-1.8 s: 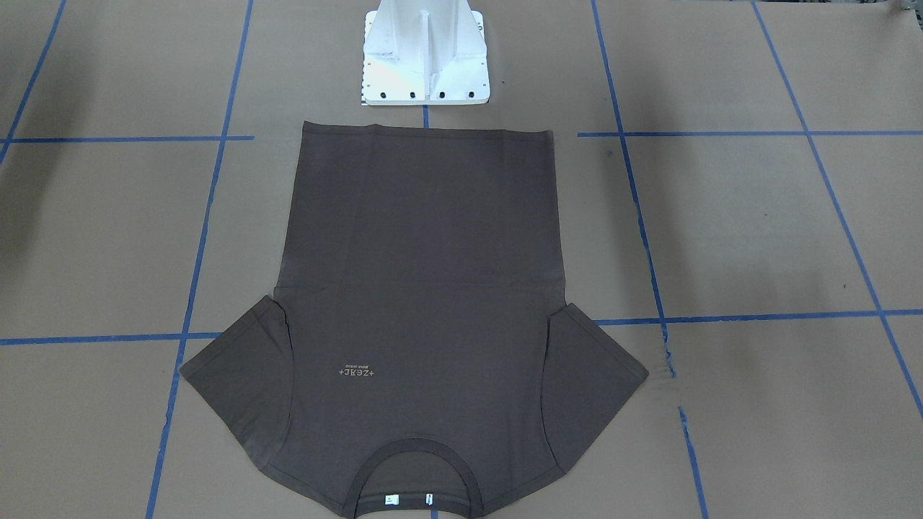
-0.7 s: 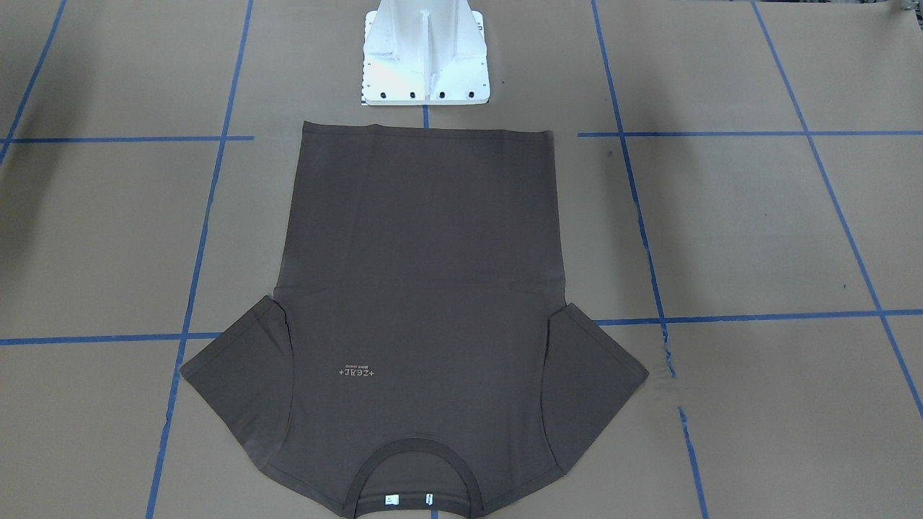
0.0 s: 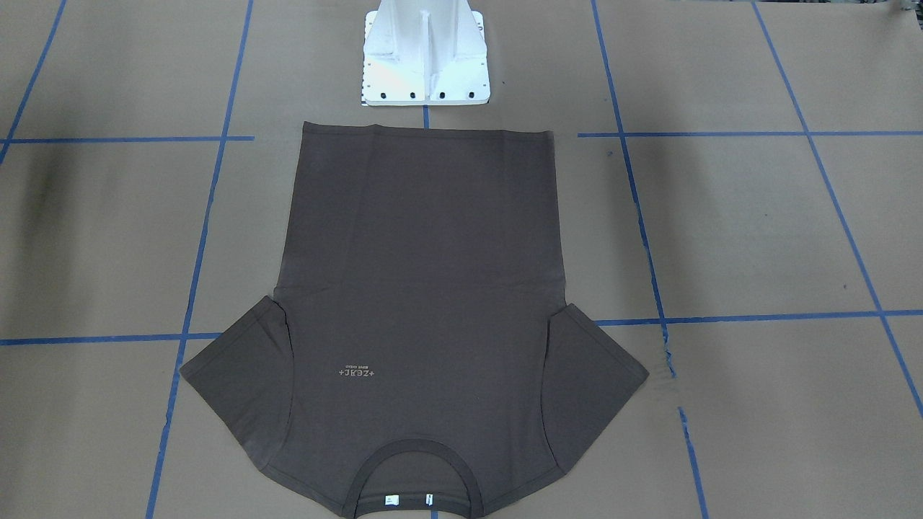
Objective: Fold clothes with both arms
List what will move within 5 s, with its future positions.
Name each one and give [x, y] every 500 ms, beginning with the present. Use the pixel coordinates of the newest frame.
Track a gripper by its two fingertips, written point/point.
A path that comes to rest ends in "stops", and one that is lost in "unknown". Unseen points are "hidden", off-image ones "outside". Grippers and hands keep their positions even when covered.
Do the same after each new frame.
robot's left gripper: outside outside outside outside outside outside outside outside outside outside [870, 277]/[804, 243]
robot's right gripper: outside [100, 341]/[38, 350] [189, 367]/[135, 373] [204, 364]/[155, 369] [213, 364]/[170, 369] [208, 372]/[187, 374] [204, 377]/[202, 377] [280, 384]/[279, 384] [345, 382]/[336, 380] [345, 369]/[293, 363] [202, 360]/[137, 367]

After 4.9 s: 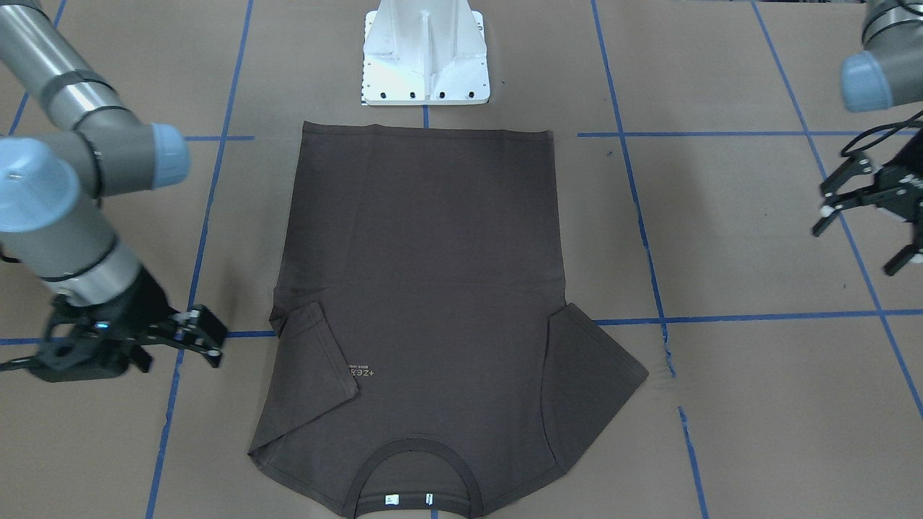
robot's left gripper: [892, 270]/[824, 234] [746, 330]/[693, 313] [672, 370]/[635, 368] [662, 376]/[627, 376] [649, 369]/[619, 369] [631, 370]/[627, 370] [614, 366]/[613, 366] [554, 348]/[553, 348] [512, 357]/[512, 357] [526, 352]/[494, 352] [557, 291]/[502, 283]
robot's right gripper: [229, 363]/[166, 367] [55, 332]/outside outside outside outside outside outside outside outside [5, 301]/outside [135, 238]/[80, 247]

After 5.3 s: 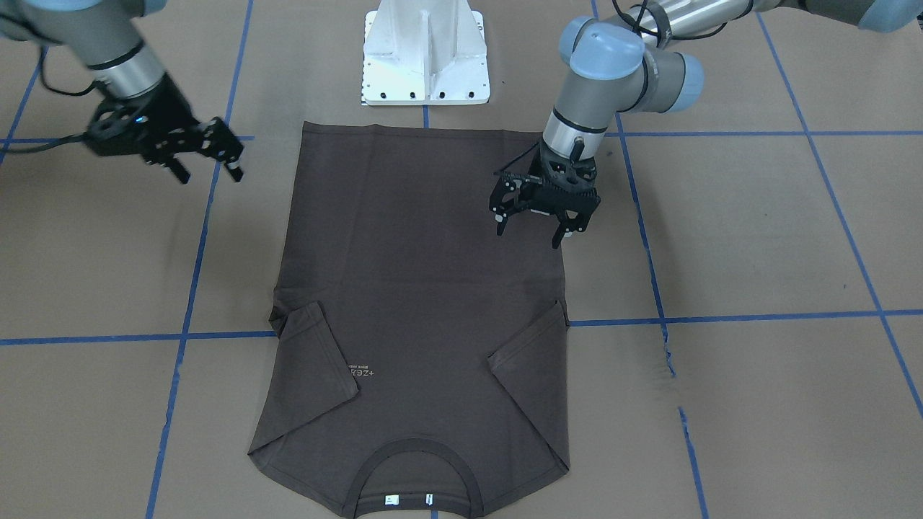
robot's left gripper: [552, 248]/[501, 236] [563, 179]/[517, 168] [563, 148]/[538, 147] [561, 141]/[540, 140] [558, 139]/[542, 138] [553, 137]/[543, 137] [547, 136]/[547, 136] stops
robot's right gripper: [236, 181]/[187, 184] [295, 134]/[253, 133] [304, 124]/[263, 123] [305, 123]/[264, 123] [305, 123]/[263, 123] [304, 124]/[263, 123] [304, 124]/[263, 123] [305, 128]/[274, 124] [307, 129]/[284, 125] [313, 127]/[295, 124] [316, 129]/[302, 127]

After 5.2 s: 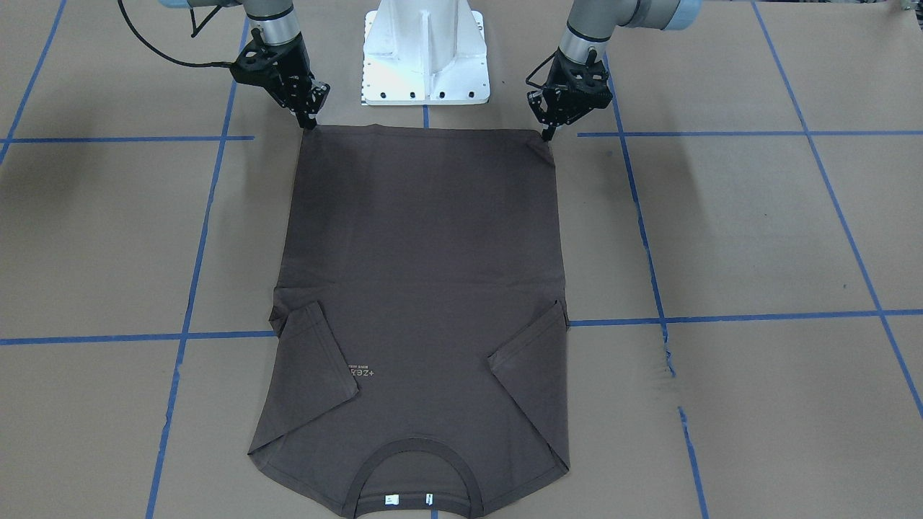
dark brown T-shirt: [418, 317] [418, 316] [418, 286] [418, 238] [420, 246] [423, 276] [425, 306] [424, 308] stops
robot's left gripper: [545, 140]/[545, 140] [546, 140]/[545, 140] [547, 85]/[547, 85] [546, 29]/[546, 29] [555, 97]/[555, 97] [567, 175]/[566, 175] [573, 271]/[572, 271] [570, 338]/[569, 338] [577, 347]/[576, 347] [581, 347]/[579, 347] [629, 312]/[578, 301]
robot's right gripper: [315, 129]/[304, 127] [307, 127]/[306, 127] [296, 88]/[295, 87] [267, 40]/[266, 40] [266, 81]/[266, 81] [251, 165]/[250, 164] [275, 267]/[274, 266] [268, 343]/[267, 343] [258, 359]/[257, 358] [265, 364]/[244, 355] [264, 354]/[210, 341]

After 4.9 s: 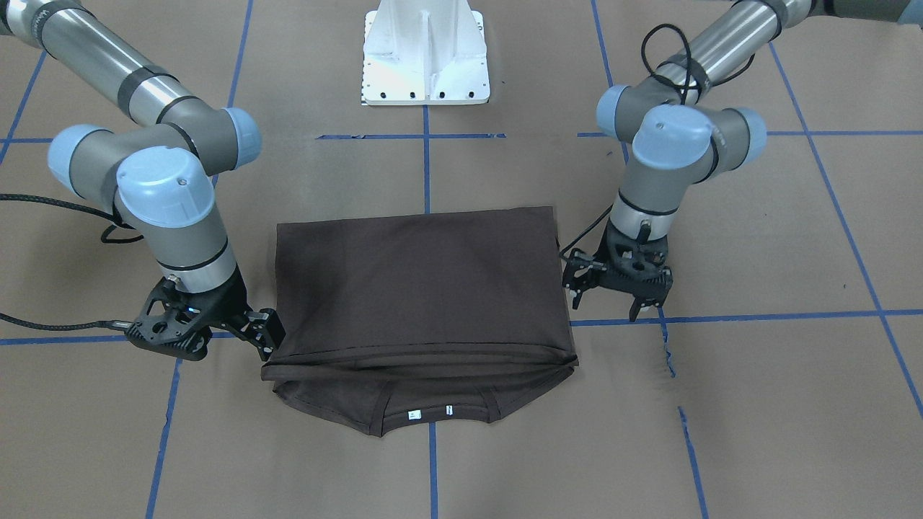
dark brown T-shirt: [423, 314] [423, 314] [423, 314] [423, 315] [423, 315] [448, 330] [490, 354] [516, 369] [523, 373] [530, 377] [532, 378]
robot's left gripper: [624, 322]/[577, 311] [610, 247]/[563, 238] [566, 216]/[545, 214] [553, 210]/[538, 209] [545, 209]/[545, 209] [588, 238]/[587, 238] [671, 352]/[671, 352] [698, 457]/[697, 457] [726, 449]/[693, 445] [728, 424]/[668, 413] [725, 422]/[665, 411]
robot's right gripper: [267, 357]/[215, 344] [260, 343]/[203, 332] [259, 339]/[202, 328] [257, 339]/[201, 328] [256, 339]/[200, 329] [257, 339]/[201, 328] [262, 336]/[206, 326] [285, 323]/[230, 312] [335, 312]/[285, 302] [397, 332]/[368, 325] [415, 331]/[388, 324]

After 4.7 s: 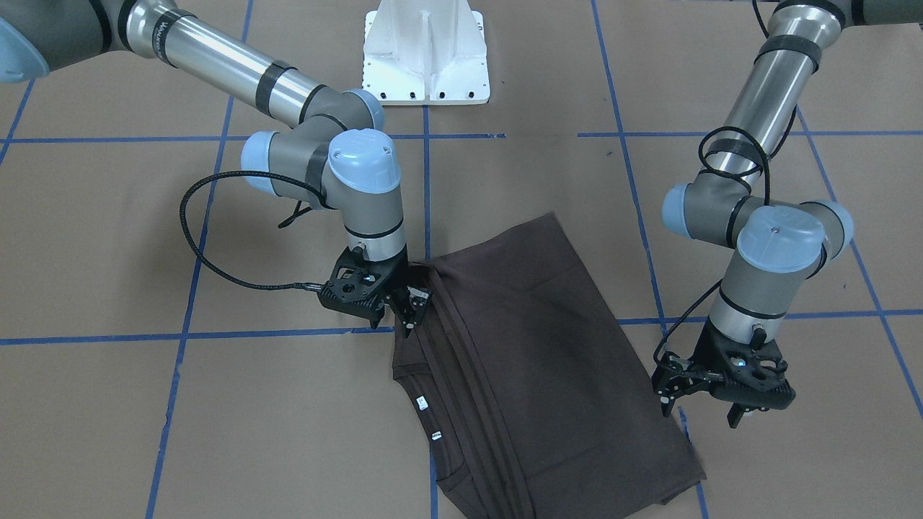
dark brown T-shirt: [532, 378] [532, 378] [532, 378] [532, 378] [531, 377] [528, 375] [510, 364] [475, 334] [434, 297] [425, 290] [425, 290]
robot's left gripper: [727, 423]/[666, 412] [725, 421]/[665, 411] [726, 420]/[665, 410] [726, 420]/[666, 409] [726, 420]/[666, 409] [726, 420]/[665, 409] [727, 418]/[666, 407] [722, 415]/[662, 403] [717, 411]/[657, 399] stops
robot's right gripper: [405, 334]/[376, 326] [418, 329]/[392, 322] [421, 325]/[397, 319] [416, 325]/[392, 320] [413, 325]/[393, 321] [404, 322]/[403, 322] [399, 309]/[398, 308] [362, 232]/[361, 232] [344, 196]/[334, 195] [372, 173]/[333, 174] [379, 163]/[353, 170]

